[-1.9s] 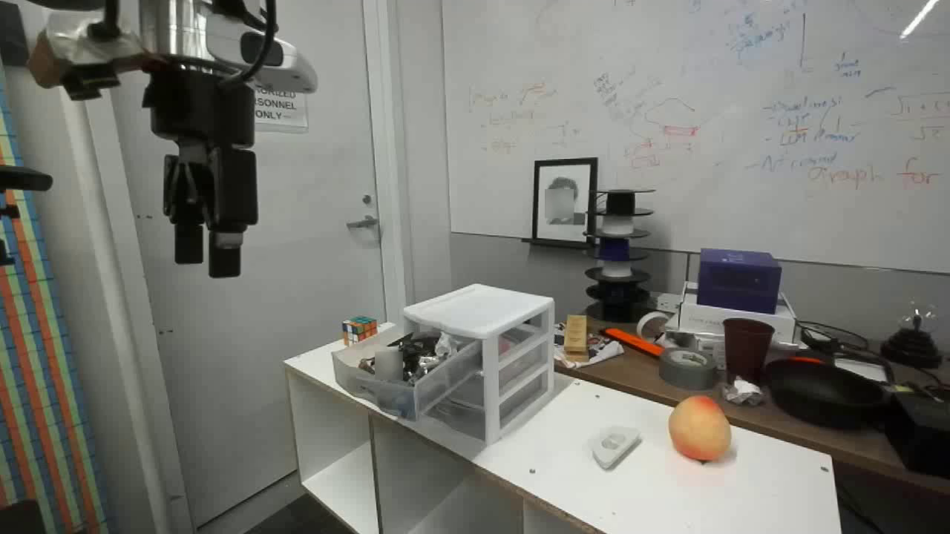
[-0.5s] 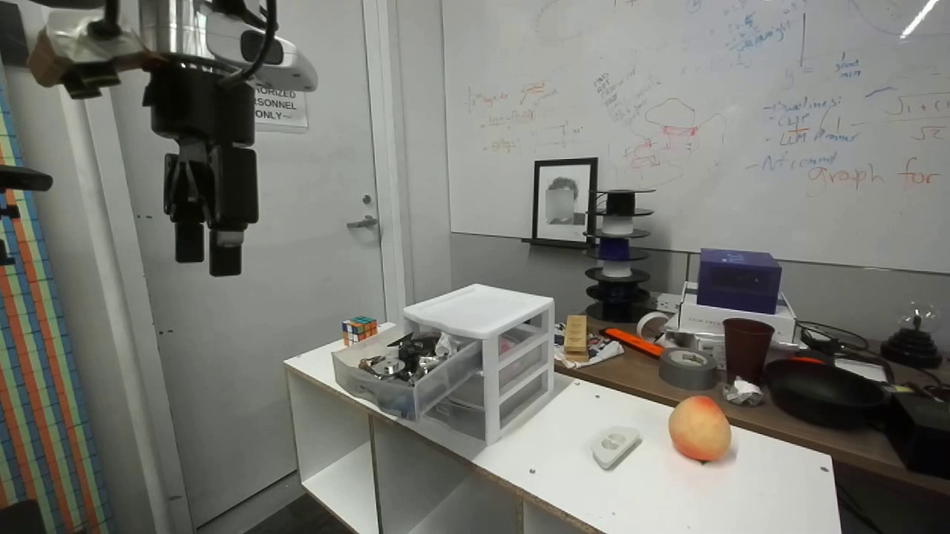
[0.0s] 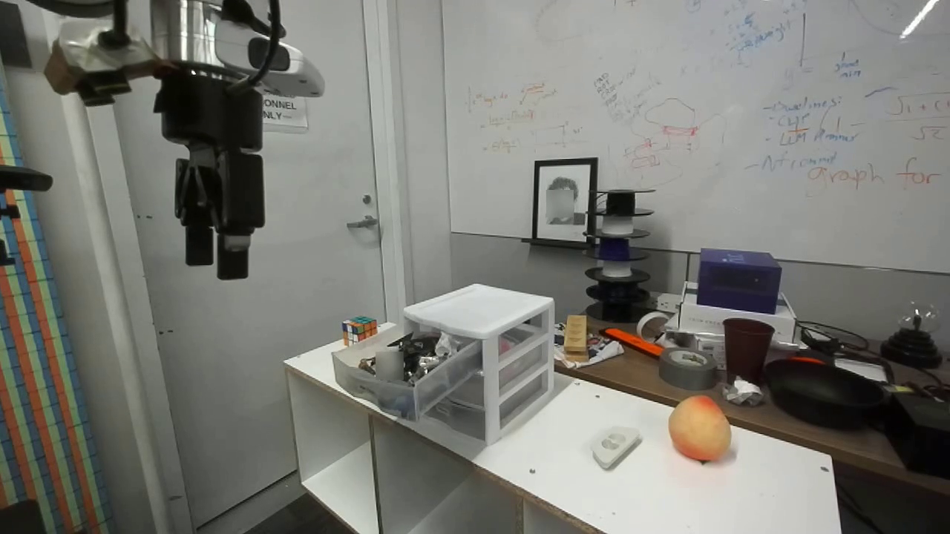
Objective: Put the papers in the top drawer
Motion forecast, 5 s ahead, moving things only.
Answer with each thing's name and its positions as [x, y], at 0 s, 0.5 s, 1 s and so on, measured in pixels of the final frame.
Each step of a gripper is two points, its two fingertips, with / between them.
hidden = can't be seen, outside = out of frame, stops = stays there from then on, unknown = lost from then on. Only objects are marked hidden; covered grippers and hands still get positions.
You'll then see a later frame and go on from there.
gripper: [234, 278]/[201, 267] [305, 270]/[278, 262] [336, 276]/[319, 269] [360, 304]/[351, 291] [369, 324]/[365, 310] [384, 337]/[380, 322] [382, 346]/[380, 333] [388, 352]/[386, 338] [389, 354]/[388, 346] [389, 353]/[389, 353] [391, 345]/[391, 345]

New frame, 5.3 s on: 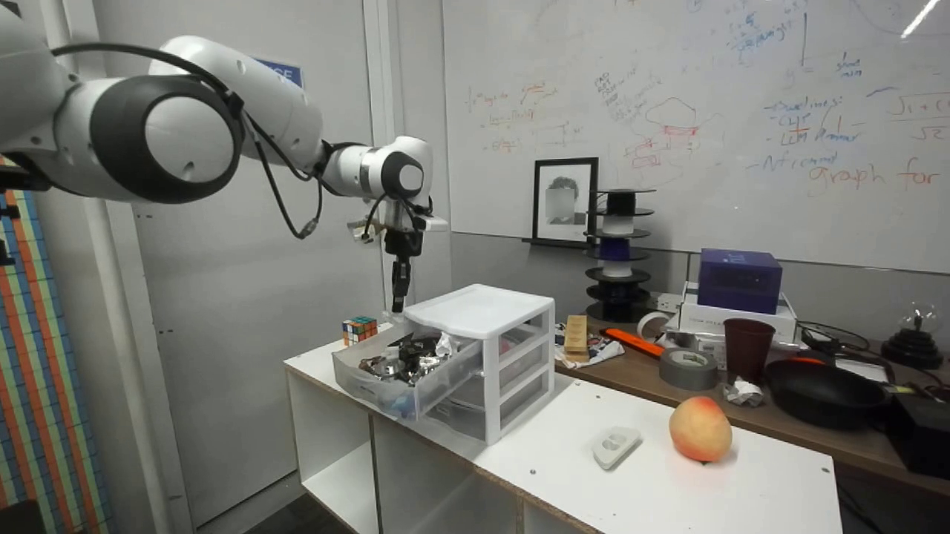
crumpled clear wrapper: [399, 319] [398, 259] [402, 243] [392, 282] [365, 350] [411, 387] [426, 342] [407, 352] [408, 359] stops
gripper: [398, 313]/[398, 312] [397, 251]/[397, 251] [402, 233]/[402, 233] [389, 268]/[389, 268] [359, 329]/[359, 329] [414, 367]/[415, 367] [418, 324]/[418, 323] [399, 332]/[399, 332] [402, 329]/[405, 313] [385, 274]/[389, 245] [427, 286]/[423, 254]

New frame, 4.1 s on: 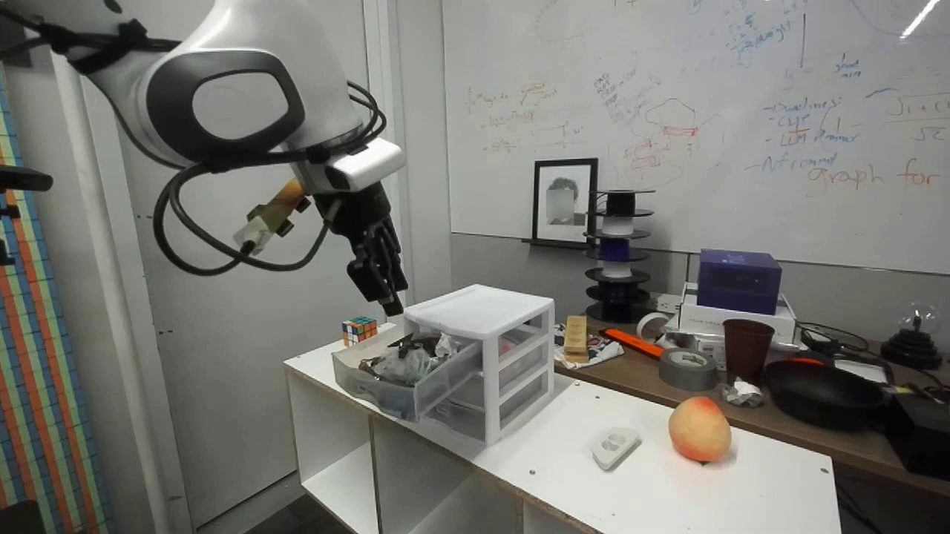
gripper: [396, 312]/[400, 290] [388, 269]/[392, 241] [440, 296]/[432, 262] [440, 292]/[431, 259] [495, 293]/[460, 263] [593, 362]/[537, 331] [639, 411]/[579, 384] [658, 430]/[599, 403] [646, 449]/[590, 422] [642, 467]/[588, 437] [631, 465]/[600, 446]

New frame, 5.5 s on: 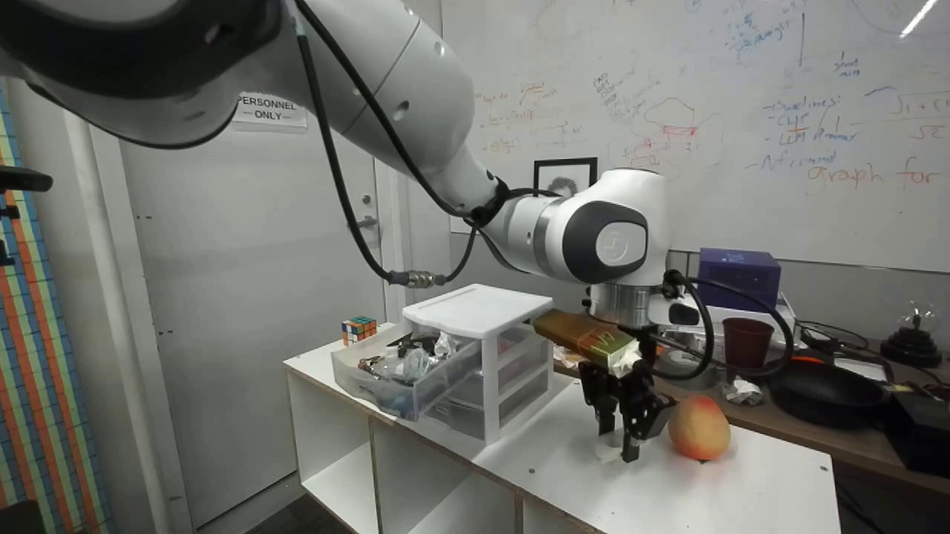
flat white packaging piece: [617, 445] [595, 394] [486, 333] [404, 309] [384, 334] [384, 358] [406, 333] [420, 338] stops
gripper: [630, 462]/[608, 447] [609, 413]/[589, 398] [497, 336]/[479, 328] [401, 315]/[386, 309] [400, 340]/[382, 334] [392, 373]/[374, 365] [417, 332]/[401, 325] [459, 298]/[423, 287] [450, 304]/[408, 291] [395, 300]/[356, 286] [309, 343]/[267, 329]

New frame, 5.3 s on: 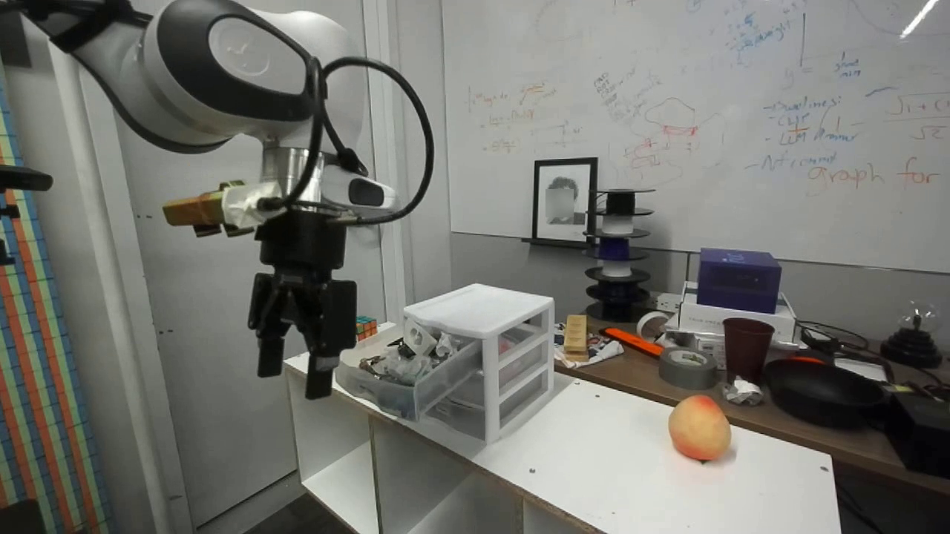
crumpled clear wrapper: [405, 366] [405, 366] [405, 366] [415, 360] [428, 352] [438, 345] [443, 344] [447, 343] hidden hidden hidden
flat white packaging piece: [420, 338] [420, 338] [420, 338] [424, 337] [429, 337] [433, 337] [437, 336] [439, 335] hidden hidden hidden
translucent plastic drawer: [411, 369] [411, 369] [411, 369] [421, 364] [433, 357] [443, 350] [448, 347] [454, 342] [463, 337] [472, 332] [475, 331]
gripper: [318, 395]/[271, 377] [360, 425]/[315, 407] [356, 413]/[340, 407] [365, 394]/[362, 393] [384, 380]/[380, 378] [395, 370]/[392, 369] [411, 367]/[408, 365] [450, 352]/[448, 350] [482, 344]/[480, 342] [443, 352]/[440, 350] [385, 344]/[383, 342]

